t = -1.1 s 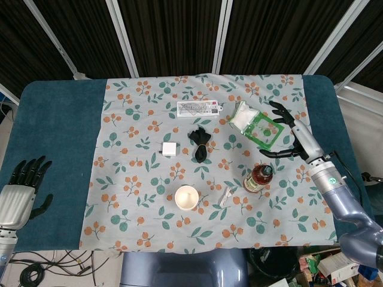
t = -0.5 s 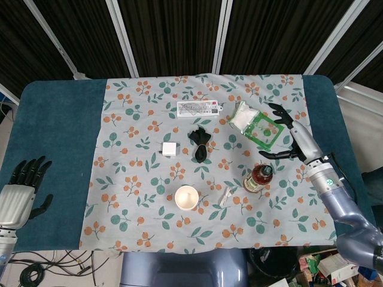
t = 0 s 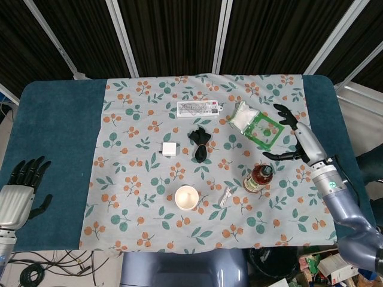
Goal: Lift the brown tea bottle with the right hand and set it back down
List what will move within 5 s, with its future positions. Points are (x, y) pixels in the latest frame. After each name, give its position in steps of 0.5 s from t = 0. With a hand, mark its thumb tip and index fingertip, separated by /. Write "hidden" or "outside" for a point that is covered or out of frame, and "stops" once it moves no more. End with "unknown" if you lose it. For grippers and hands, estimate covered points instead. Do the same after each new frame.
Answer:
brown tea bottle: (258, 179) (258, 179) (258, 179) (258, 179) (257, 176) (255, 171) (254, 163) (256, 151) (266, 141) (248, 148) (260, 136)
right robot hand: (263, 152)/(274, 105) (281, 173)/(296, 126) (269, 197)/(281, 154) (259, 194)/(273, 157) (255, 187)/(266, 155) (252, 180)/(264, 156) (251, 172)/(260, 148) (252, 161)/(257, 133) (267, 157)/(256, 129) (240, 160)/(235, 133) (259, 149)/(266, 128)

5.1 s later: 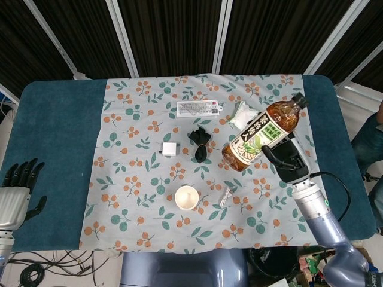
brown tea bottle: (263, 133) (250, 146) (256, 150) (248, 153) (248, 154) (254, 157) (259, 154) (260, 156) (257, 163) (254, 172) (257, 176)
right robot hand: (263, 147)/(272, 127) (248, 160)/(262, 135) (254, 161)/(249, 135) (242, 164)/(244, 135) (247, 166)/(262, 139) (253, 168)/(267, 143) (254, 164)/(269, 141) (255, 165)/(269, 144) (253, 171)/(266, 151) (248, 182)/(261, 151) (266, 187)/(280, 149)

